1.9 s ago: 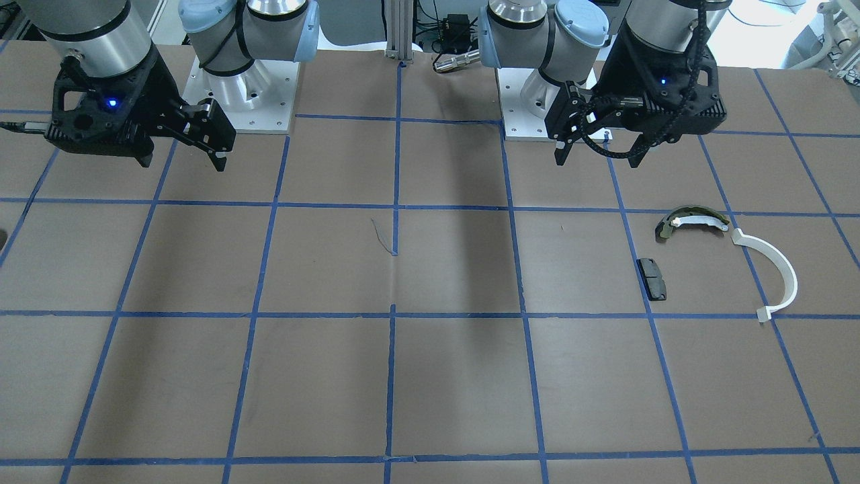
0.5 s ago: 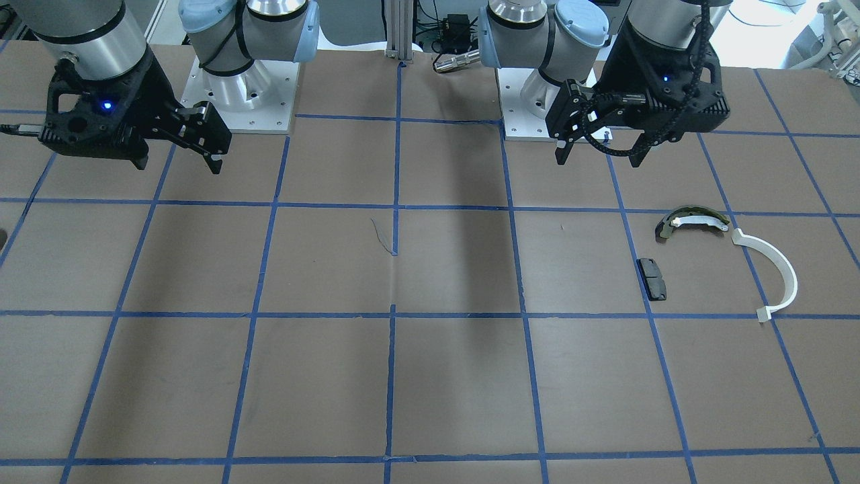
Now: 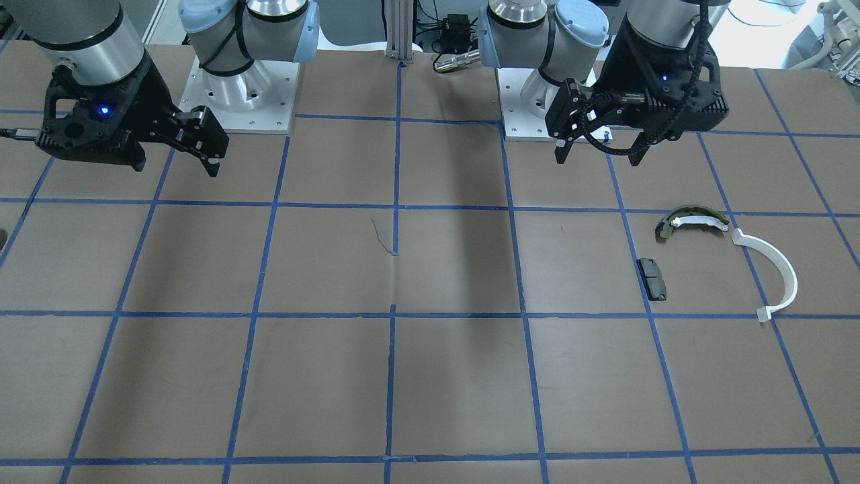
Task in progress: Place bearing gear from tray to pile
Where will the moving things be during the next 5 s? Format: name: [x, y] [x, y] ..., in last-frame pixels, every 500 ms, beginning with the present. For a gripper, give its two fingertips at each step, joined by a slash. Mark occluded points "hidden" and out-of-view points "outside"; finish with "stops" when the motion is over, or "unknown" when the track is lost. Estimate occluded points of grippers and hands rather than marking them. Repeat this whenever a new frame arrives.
robot's right gripper: [212, 171]/[144, 166] [132, 182]/[67, 170] [12, 181]/outside outside outside outside outside outside outside outside outside

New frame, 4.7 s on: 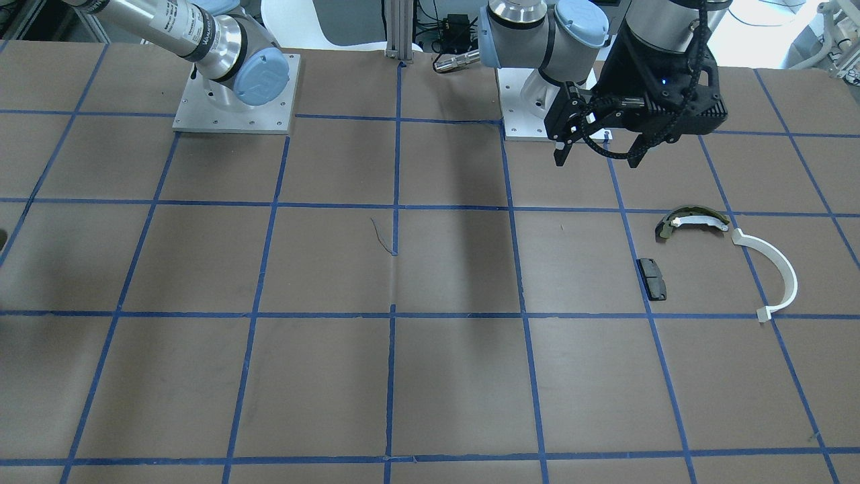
robot's right gripper: outside outside outside outside outside [60, 293]/[47, 291] [212, 304]/[199, 300] [332, 296]/[320, 292] [388, 280]/[377, 277] [411, 272]/[395, 267] [389, 298]/[343, 288]

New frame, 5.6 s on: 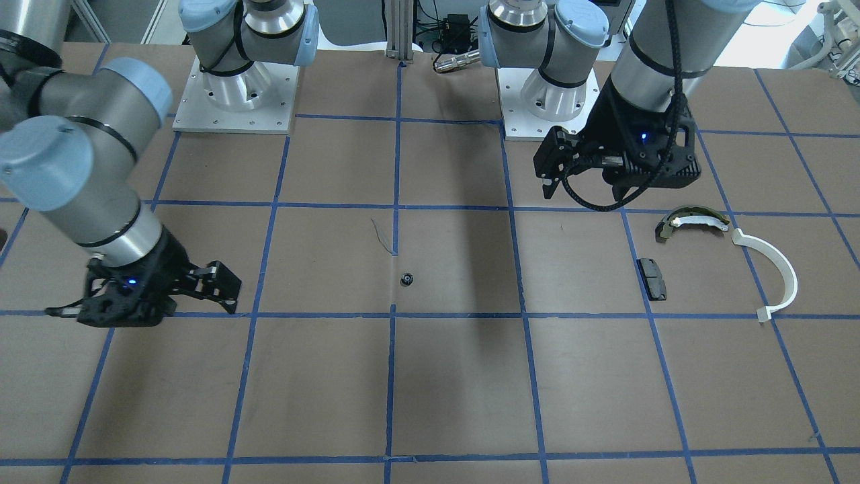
robot's left gripper: [613, 195]/[549, 192] [564, 241]/[509, 245] [496, 261]/[447, 267] [469, 256]/[422, 264] [452, 263]/[407, 271] [442, 266]/[397, 273] [439, 268]/[395, 275] [433, 277]/[397, 282] [422, 280]/[408, 282] [425, 282]/[413, 283] [475, 303]/[462, 304]
robot's right gripper: [240, 308]/[184, 309] [102, 290]/[43, 300] [6, 253]/outside outside outside outside outside outside outside outside outside

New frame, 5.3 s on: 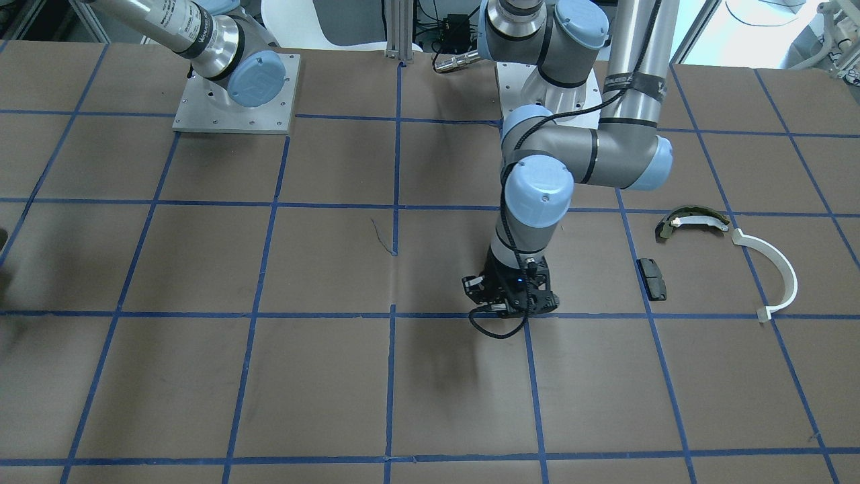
robot's left gripper: [531, 309]/[519, 311] [624, 307]/[612, 308] [697, 292]/[685, 291] [713, 286]/[702, 286] [731, 286]/[695, 283] [731, 283]/[684, 281] [703, 273]/[653, 276] [675, 232]/[617, 235] [640, 206]/[578, 207] stops
robot's right gripper: outside outside outside outside outside outside outside outside [70, 289]/[60, 300] [175, 289]/[164, 298] [278, 294]/[266, 300]

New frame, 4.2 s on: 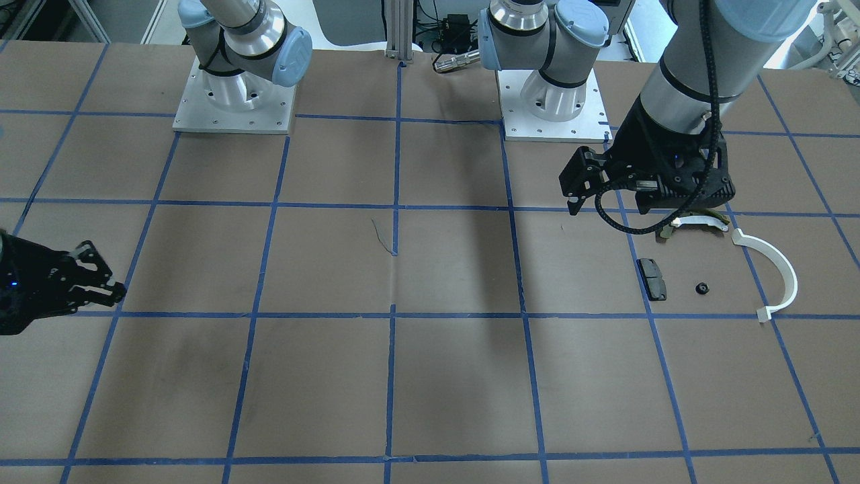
robot's left gripper: [637, 209]/[574, 209] [635, 209]/[572, 210] [635, 209]/[572, 209] [638, 208]/[574, 208] [638, 207]/[575, 207] [636, 208]/[573, 208] [584, 212]/[523, 217] [467, 240]/[417, 249] [437, 245]/[394, 254] [431, 255]/[390, 264] [429, 262]/[388, 270]
robot's right gripper: [120, 289]/[110, 299] [228, 294]/[217, 302] [320, 288]/[309, 293] [386, 264]/[375, 269] [415, 256]/[405, 261] [421, 260]/[391, 273] [357, 272]/[307, 282] [259, 228]/[202, 226] [232, 196]/[172, 188] [214, 185]/[151, 175] [210, 174]/[144, 163]

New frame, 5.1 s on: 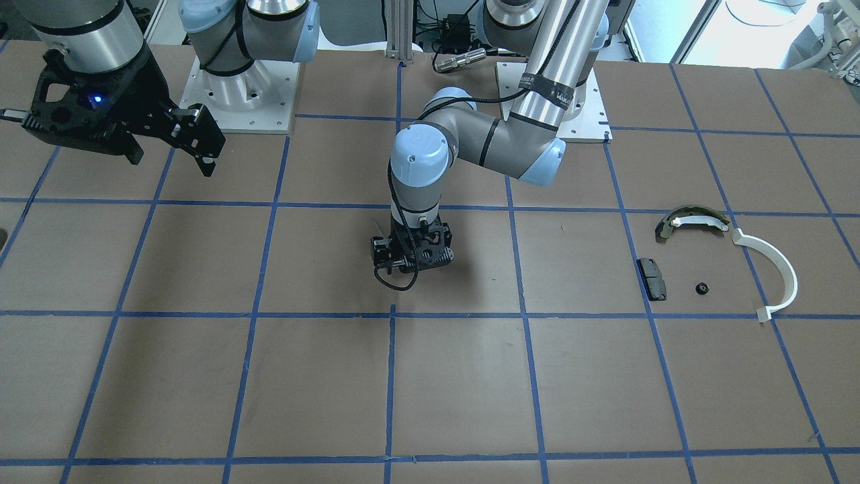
robot's left gripper: [428, 262]/[388, 271] [415, 268]/[401, 271] [429, 276]/[416, 279] [518, 301]/[506, 306] [628, 297]/[614, 298] [691, 283]/[678, 283] [704, 284]/[683, 284] [736, 284]/[690, 284] [700, 267]/[648, 270] [632, 206]/[570, 208] [588, 160]/[523, 156]
robot's right gripper: [209, 171]/[143, 160] [225, 158]/[161, 150] [242, 157]/[182, 146] [245, 156]/[184, 143] [245, 153]/[184, 140] [238, 153]/[177, 139] [234, 153]/[173, 139] [233, 147]/[172, 133] [233, 142]/[172, 128] stops

